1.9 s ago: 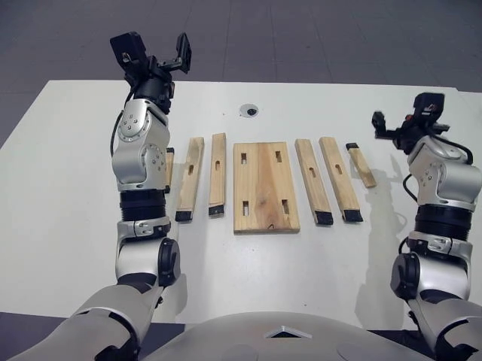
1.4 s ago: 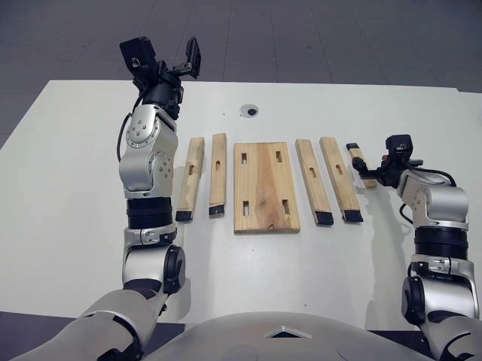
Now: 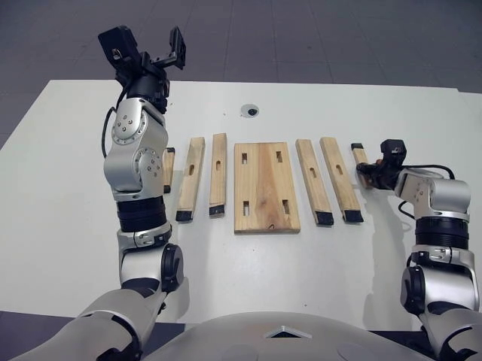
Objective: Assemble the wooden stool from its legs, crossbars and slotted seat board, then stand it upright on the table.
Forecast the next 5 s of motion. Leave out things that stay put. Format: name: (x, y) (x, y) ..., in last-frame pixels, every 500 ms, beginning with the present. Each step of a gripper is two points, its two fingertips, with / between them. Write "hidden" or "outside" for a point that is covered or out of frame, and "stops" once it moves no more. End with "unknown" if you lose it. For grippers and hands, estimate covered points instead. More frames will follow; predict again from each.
short wooden crossbar with one black tip: (361, 165) (366, 53) (360, 8) (339, 19) (326, 27) (319, 27) (317, 26) (302, 26) (291, 28) (297, 41) (232, 155)
left gripper: (127, 29)/(177, 27) (225, 44)/(272, 38) (287, 45)/(343, 57) (290, 36)/(346, 51) (290, 36)/(335, 48) (298, 43)/(325, 51) (299, 49)/(319, 51) (285, 49)/(303, 50) (271, 56)/(287, 59) (276, 61)/(291, 64) (277, 49)/(286, 50)
right gripper: (359, 166)/(371, 165) (365, 44)/(373, 49) (366, 4)/(374, 5) (345, 0)/(351, 3) (328, 2)/(335, 6) (319, 5)/(326, 11) (318, 5)/(326, 11) (321, 11)/(328, 26) (339, 3)/(358, 6) (268, 0)/(313, 0) (296, 19)/(343, 0)

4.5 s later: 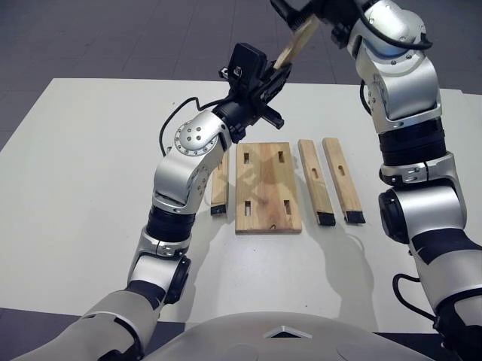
short wooden crossbar with one black tip: (297, 41) (232, 155) (224, 173) (224, 173) (224, 173) (224, 173) (226, 158) (229, 142) (242, 83) (241, 52) (229, 59)
left gripper: (276, 61)/(291, 64) (277, 49)/(286, 50) (182, 5)/(195, 2) (189, 16)/(213, 12) (196, 27)/(232, 22) (203, 38)/(250, 32) (188, 38)/(233, 27) (174, 38)/(217, 22) (180, 32)/(212, 9) (193, 30)/(220, 2) (210, 30)/(234, 6)
right gripper: (268, 0)/(313, 0) (296, 19)/(343, 0) (248, 151)/(265, 113) (246, 160)/(259, 127) (245, 169)/(253, 141) (243, 178)/(246, 155) (248, 165)/(250, 149) (252, 153)/(255, 143) (264, 113)/(272, 100) (264, 94)/(276, 79) (253, 101)/(264, 85)

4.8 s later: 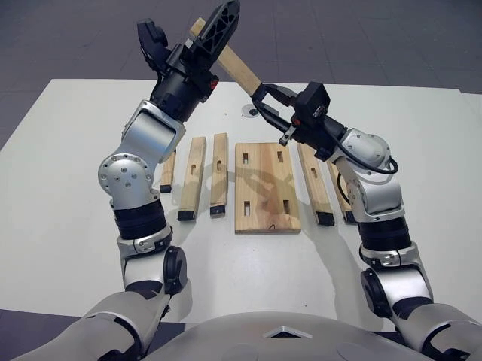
short wooden crossbar with one black tip: (228, 59) (229, 58) (229, 59) (213, 59) (195, 83) (183, 126) (181, 141) (182, 143) (180, 145) (177, 148) (174, 148)
left gripper: (208, 32)/(237, 2) (214, 27)/(230, 12) (215, 26)/(223, 19) (198, 28)/(206, 22) (181, 58)/(191, 53) (169, 108)/(181, 104) (168, 124)/(180, 120) (169, 126)/(181, 122) (166, 129)/(178, 124) (163, 131)/(175, 127) (160, 132)/(172, 127)
right gripper: (253, 101)/(264, 85) (253, 101)/(264, 86) (252, 102)/(264, 87) (280, 121)/(304, 105) (313, 114)/(350, 104) (338, 82)/(382, 82) (340, 81)/(385, 82) (341, 83)/(386, 85) stops

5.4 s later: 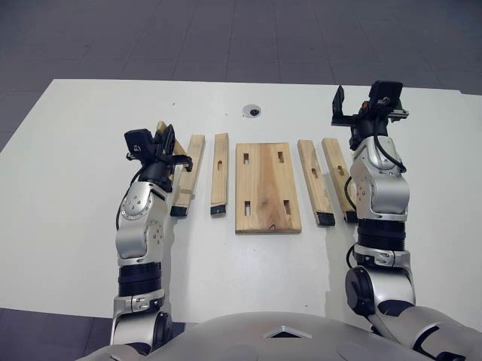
left gripper: (159, 130)/(171, 125) (159, 129)/(171, 124) (155, 133)/(167, 128) (159, 137)/(173, 132) (160, 134)/(182, 132) (157, 128)/(192, 131) (142, 75)/(185, 74) (150, 58)/(194, 60) (154, 70)/(196, 72) (156, 119)/(193, 122) (158, 177)/(190, 181)
right gripper: (340, 86)/(386, 87) (341, 82)/(386, 84) (329, 62)/(377, 63) (319, 53)/(368, 52) (318, 53)/(366, 51) (320, 51)/(369, 50) (314, 55)/(362, 53) (309, 63)/(356, 60) (313, 63)/(360, 60) (319, 68)/(365, 66) (325, 75)/(370, 74)

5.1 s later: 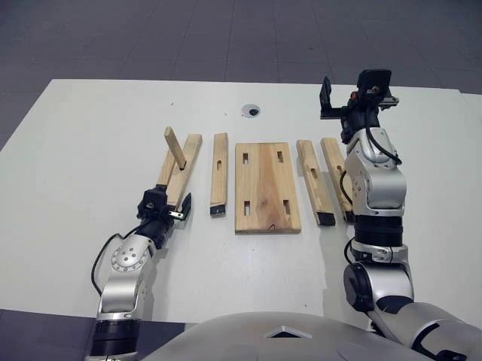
short wooden crossbar with one black tip: (175, 147) (172, 146) (179, 107) (215, 28) (250, 18) (256, 25) (255, 38) (265, 46) (306, 32) (296, 45) (290, 52)
slotted wooden leg with black tip: (182, 173) (182, 172) (191, 138) (231, 66) (262, 57) (268, 64) (274, 63) (291, 58) (335, 50) (327, 61) (322, 66)
wooden seat board with four slots: (266, 187) (266, 187) (266, 187) (266, 187) (266, 187) (266, 187) (266, 187) (266, 187) (266, 186) (267, 179) (267, 171)
left gripper: (159, 188)/(190, 193) (163, 189)/(182, 191) (171, 158)/(190, 162) (201, 95)/(223, 105) (227, 87)/(249, 100) (233, 93)/(254, 106) (235, 96)/(256, 111) (241, 107)/(261, 130) (260, 150)/(269, 196) (263, 169)/(266, 210) (268, 171)/(271, 212)
right gripper: (326, 76)/(371, 75) (325, 77)/(371, 76) (335, 47)/(368, 57) (304, 1)/(317, 20) (277, 0)/(288, 19) (279, 5)/(287, 18) (284, 5)/(293, 17) (303, 3)/(314, 13) (355, 2)/(367, 8) (343, 12)/(356, 20) (336, 17)/(350, 26)

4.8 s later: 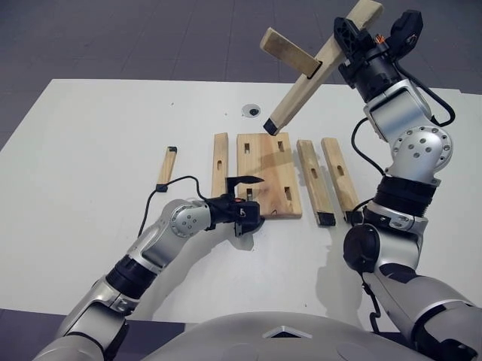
short wooden crossbar with one black tip: (291, 53) (289, 50) (303, 62) (311, 109) (314, 115) (306, 121) (297, 128) (287, 141) (281, 156) stops
slotted wooden leg with black tip: (322, 67) (321, 66) (340, 74) (345, 119) (348, 126) (341, 130) (334, 133) (327, 134) (320, 139) stops
wooden seat board with four slots: (267, 175) (267, 166) (267, 162) (267, 162) (267, 162) (267, 162) (267, 162) (265, 166) (266, 171) stops
left gripper: (264, 180)/(264, 219) (274, 158)/(281, 201) (209, 70)/(255, 110) (122, 50)/(169, 35) (127, 55)/(173, 37) (130, 52)/(175, 34) (131, 47)/(176, 27) (125, 35)/(167, 5) (117, 32)/(158, 0) (118, 31)/(159, 0) (122, 26)/(164, 0)
right gripper: (337, 18)/(350, 27) (336, 15)/(350, 25) (359, 27)/(372, 36) (364, 82)/(376, 93) (368, 90)/(380, 101) (358, 93)/(372, 103) (347, 95)/(363, 105) (331, 99)/(349, 108) (315, 108)/(337, 114) (313, 108)/(337, 112) (308, 112)/(341, 111)

